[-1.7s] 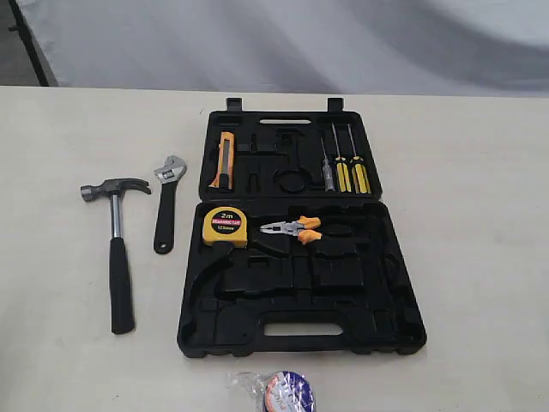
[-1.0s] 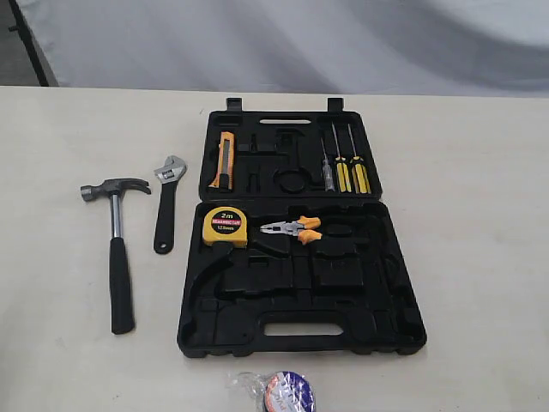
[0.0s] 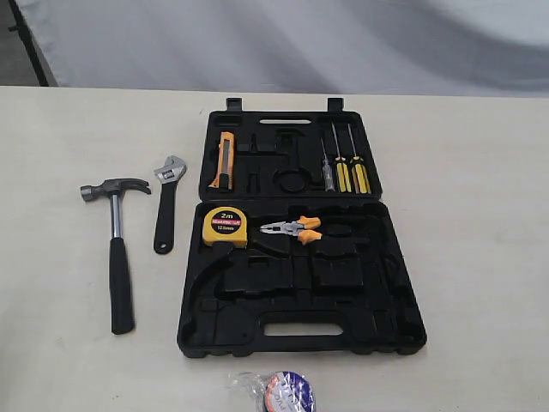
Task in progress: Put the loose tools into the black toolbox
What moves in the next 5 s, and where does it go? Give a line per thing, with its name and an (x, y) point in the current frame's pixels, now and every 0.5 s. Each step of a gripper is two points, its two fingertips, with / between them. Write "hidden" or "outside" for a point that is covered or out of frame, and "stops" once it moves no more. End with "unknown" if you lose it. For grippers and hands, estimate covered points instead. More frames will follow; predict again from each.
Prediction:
plastic-wrapped tape roll: (286, 393) (286, 393) (286, 393) (286, 393) (286, 393) (286, 393) (286, 393) hidden hidden (278, 327) (287, 196)
robot's right gripper: outside outside outside (456, 300)/(456, 300) (284, 405)/(320, 380) outside/(314, 373) (272, 410)/(298, 392) (253, 393)/(289, 363) outside/(291, 389) (236, 396)/(279, 353) (277, 188)/(316, 175)

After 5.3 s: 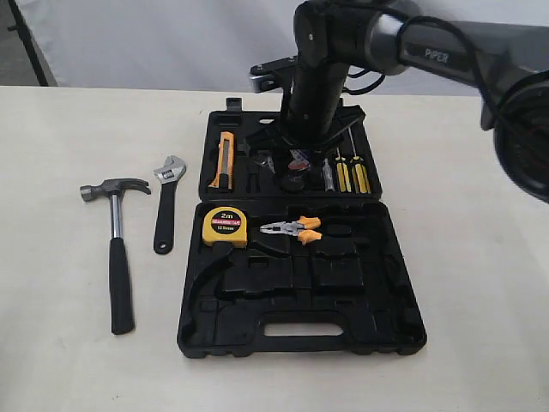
plastic-wrapped tape roll: (294, 161) (294, 171) (295, 174) (294, 175) (293, 176) (292, 175) (292, 175) (292, 175) hidden hidden (292, 175)
black-handled claw hammer: (118, 253) (118, 253) (118, 253) (118, 253) (118, 253) (118, 253) (118, 253) (118, 253) (104, 249) (107, 242) (160, 239)
robot's right gripper: (280, 174)/(314, 163) (282, 185)/(315, 175) (275, 185)/(322, 170) (300, 179)/(300, 179) (293, 180)/(293, 180) (293, 176)/(294, 176) (224, 139)/(224, 139) (101, 235)/(137, 221) (99, 272)/(122, 262) (50, 213)/(71, 203) (150, 238)/(167, 227)

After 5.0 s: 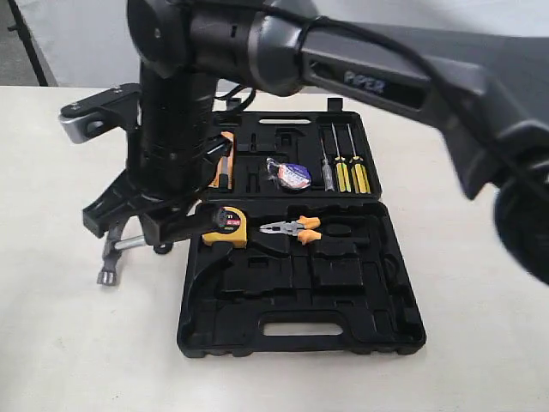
black-handled claw hammer: (160, 239) (242, 262) (192, 306) (159, 332) (173, 324) (159, 235) (267, 253) (306, 280) (305, 289) stops
open black toolbox: (300, 233) (300, 233) (300, 233) (301, 233) (307, 228) stops
robot's right gripper: (150, 238)/(167, 227) (236, 265)/(251, 255) (207, 254)/(239, 223) (118, 285)/(157, 255) (133, 305)/(146, 297) (78, 207)/(92, 198) (269, 278)/(269, 265) (255, 291)/(258, 252) (260, 295)/(260, 295) (270, 297)/(270, 297) (281, 292)/(281, 292)

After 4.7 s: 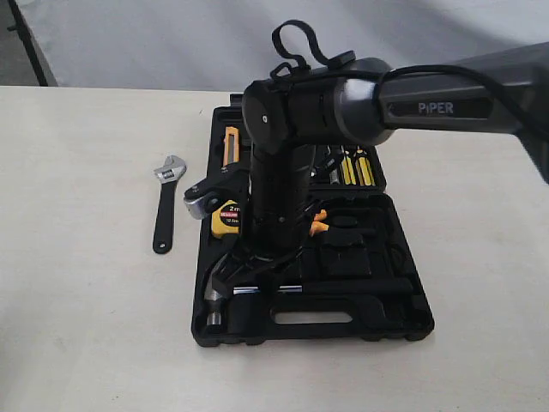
plastic-wrapped tape roll: hidden hidden (297, 169) (296, 170) hidden hidden (295, 196) (295, 196) hidden hidden hidden
black-handled claw hammer: (305, 290) (305, 290) (304, 291) (303, 295) (293, 326) (290, 335) stops
adjustable wrench: (168, 203) (168, 203) (168, 203) (168, 203) (168, 203) (168, 203) (168, 203) (167, 206) (138, 231) (86, 283) (41, 338)
open black toolbox: (309, 225) (309, 225) (309, 226) (308, 229) (298, 255) (295, 262) stops
robot's right gripper: (267, 291)/(267, 291) (293, 311)/(293, 310) (297, 316)/(297, 316) (295, 329)/(296, 329) (263, 379)/(263, 379) (204, 248)/(205, 247) (148, 202)/(148, 202) (163, 226)/(163, 226) (145, 250)/(145, 250) (80, 308)/(80, 308) (67, 284)/(67, 284)

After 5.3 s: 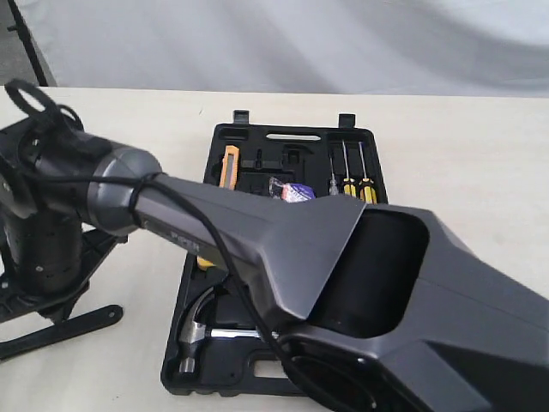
adjustable wrench: (41, 338) (46, 335) (73, 306) (79, 299) (79, 299) (85, 293) (100, 279) (123, 270) (128, 269) (126, 267) (217, 247)
robot's right gripper: (54, 315)/(54, 315) (72, 328)/(72, 328) (110, 290)/(110, 290) (32, 282)/(33, 281) (36, 326)/(54, 289) (61, 317)/(69, 301) (64, 292)/(72, 275) (140, 212)/(140, 212) (103, 292)/(119, 255) (111, 288)/(118, 270) (173, 211)/(184, 196)

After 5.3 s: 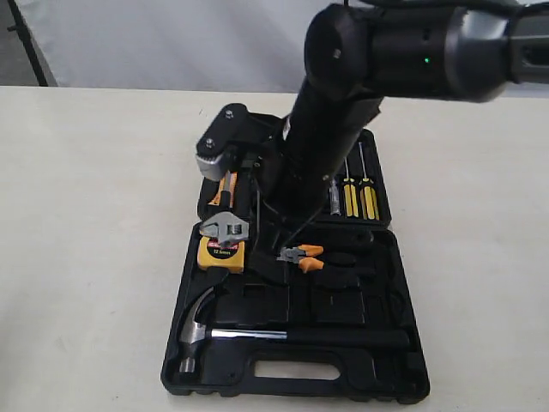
adjustable wrench: (286, 233) (304, 274) (310, 293) (311, 297) (312, 302) (312, 303) (311, 296) stops
robot's right gripper: (260, 251)/(268, 234) (286, 297)/(292, 279) (289, 311)/(295, 292) (273, 265)/(281, 248) (315, 323)/(315, 323) (369, 346)/(369, 346) (376, 320)/(377, 320) (334, 287)/(334, 286) (320, 253)/(321, 253) (470, 245)/(471, 245) outside

